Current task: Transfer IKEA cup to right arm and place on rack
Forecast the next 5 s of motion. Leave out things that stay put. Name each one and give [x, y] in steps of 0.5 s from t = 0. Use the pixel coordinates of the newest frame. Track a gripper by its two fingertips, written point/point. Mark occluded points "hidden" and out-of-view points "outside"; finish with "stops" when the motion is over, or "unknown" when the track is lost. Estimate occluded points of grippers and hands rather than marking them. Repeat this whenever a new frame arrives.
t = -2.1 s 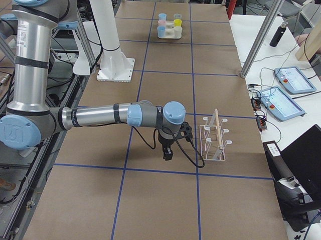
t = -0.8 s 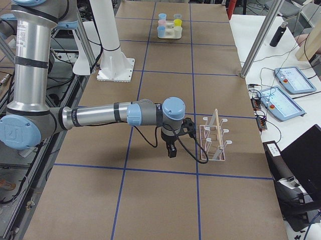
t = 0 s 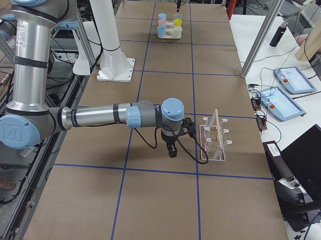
grey cup: [178, 18] [178, 18] [178, 17] [180, 12] [182, 8] [184, 4] [181, 16] [178, 27] [180, 27] [182, 25] [181, 23]
robot's left gripper: [178, 9]/[177, 13] [178, 12]/[177, 16] [176, 16]/[176, 18] [177, 14]/[177, 14] [182, 5]/[182, 5] [182, 4]/[182, 4] [182, 16]/[182, 16] [176, 30]/[176, 29] [178, 31]/[178, 31] [180, 28]/[181, 28] [178, 27]/[178, 27]
robot's right gripper: [166, 139]/[171, 155] [166, 139]/[170, 155] [166, 139]/[170, 156] [166, 139]/[170, 155] [167, 137]/[172, 153] [176, 121]/[180, 136] [182, 89]/[184, 103] [182, 59]/[181, 73] [177, 39]/[173, 52] [177, 27]/[170, 39] [179, 24]/[171, 34]

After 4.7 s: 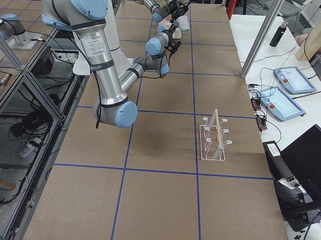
grey cup: [183, 23] [179, 22] [175, 21] [173, 21] [172, 21] [178, 31] [186, 51] [193, 74] [201, 98] [204, 109] [205, 114]
robot's left gripper: [180, 28]/[180, 27] [176, 28]/[176, 27] [172, 28]/[172, 27] [170, 27]/[170, 27] [169, 28]/[170, 27] [170, 28]/[177, 21] [180, 28]/[185, 22] [190, 26]/[192, 23] [192, 18]/[193, 19] [192, 17]/[193, 18] [189, 16]/[190, 17]
robot's right gripper: [178, 25]/[171, 35] [179, 24]/[171, 34] [179, 24]/[171, 34] [179, 24]/[171, 34] [178, 25]/[172, 32] [182, 26]/[177, 34] [194, 50]/[192, 60] [208, 77]/[208, 88] [206, 99]/[207, 110] [207, 108]/[208, 119] [206, 111]/[207, 122]

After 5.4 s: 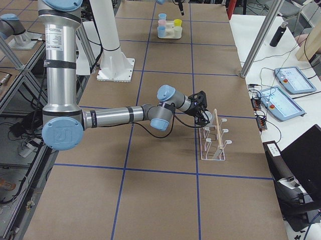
light blue cup: [162, 18] [162, 18] [162, 18] [162, 18] [162, 18] [161, 18] [172, 13] [183, 6] [182, 9] [176, 15] [171, 19]
robot's left gripper: [181, 14]/[181, 16] [169, 11]/[169, 13] [162, 9]/[162, 13] [161, 13]/[161, 16] [161, 17]/[161, 18] [161, 15]/[161, 15] [169, 7]/[169, 7] [182, 6]/[182, 6] [187, 11]/[187, 11] [177, 21]/[177, 21] [165, 24]/[165, 24]
robot's right gripper: [208, 113]/[209, 123] [207, 112]/[209, 122] [206, 106]/[208, 120] [205, 101]/[207, 114] [200, 95]/[202, 109] [196, 90]/[197, 105] [185, 73]/[184, 88] [175, 55]/[173, 69] [170, 44]/[167, 58] [169, 32]/[166, 46] [167, 24]/[163, 37]

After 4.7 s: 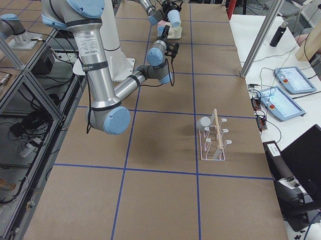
light blue cup: [174, 18] [168, 19] [162, 21] [165, 25] [168, 29] [174, 39] [189, 66] [203, 93] [210, 113] [208, 124] [208, 127]
robot's left gripper: [171, 23]/[171, 22] [162, 25]/[162, 25] [160, 27]/[160, 26] [159, 28]/[159, 28] [158, 30]/[162, 25] [170, 29]/[177, 18] [182, 26]/[186, 19] [189, 22]/[192, 20] [191, 21]/[192, 20] stops
robot's right gripper: [168, 28]/[164, 41] [166, 22]/[162, 35] [165, 22]/[160, 34] [165, 22]/[160, 33] [165, 22]/[162, 31] [177, 36]/[174, 45] [191, 68]/[190, 79] [206, 94]/[207, 105] [208, 113]/[209, 124] [206, 121]/[207, 132] [209, 122]/[210, 133]

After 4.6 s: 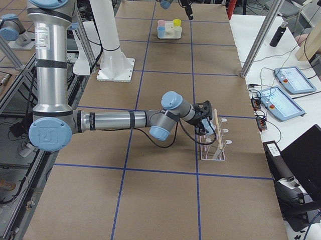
pink cup: [161, 25] [161, 25] [161, 25] [161, 25] [161, 25] [161, 25] [161, 25] [161, 25] [161, 23] [161, 21] [168, 17]
robot's left gripper: [191, 20]/[192, 20] [191, 20]/[192, 20] [191, 20]/[192, 20] [191, 20]/[192, 20] [191, 18]/[192, 18] [182, 14]/[182, 16] [171, 13]/[171, 16] [164, 18]/[164, 21] [161, 21]/[161, 23] [160, 20]/[160, 20] [166, 12]/[166, 12]
robot's right gripper: [207, 122]/[208, 133] [209, 122]/[210, 133] [208, 124]/[209, 135] [208, 123]/[209, 134] [206, 117]/[208, 132] [201, 111]/[202, 126] [198, 107]/[198, 122] [196, 106]/[196, 121] [195, 104]/[195, 119] [196, 103]/[196, 118] [198, 94]/[197, 109]

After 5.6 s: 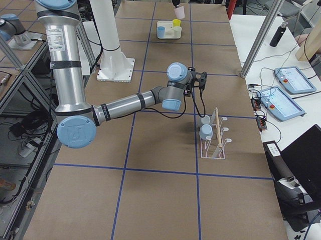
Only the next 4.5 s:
pink cup: [180, 13] [179, 20] [178, 24] [174, 22] [171, 20] [170, 17] [169, 15] [168, 15] stops
robot's left gripper: [177, 12]/[178, 12] [180, 21]/[180, 20] [174, 26]/[174, 26] [170, 26]/[170, 26] [168, 24]/[168, 23] [167, 21]/[167, 21] [166, 19]/[166, 18] [165, 19]/[165, 18] [164, 21]/[164, 20] [164, 22]/[164, 21]
robot's right gripper: [194, 77]/[191, 92] [191, 61]/[186, 75] [190, 45]/[184, 59] [187, 34]/[180, 48] [182, 26]/[177, 40] [179, 20]/[175, 34] [176, 18]/[172, 31] [173, 17]/[169, 30] stops

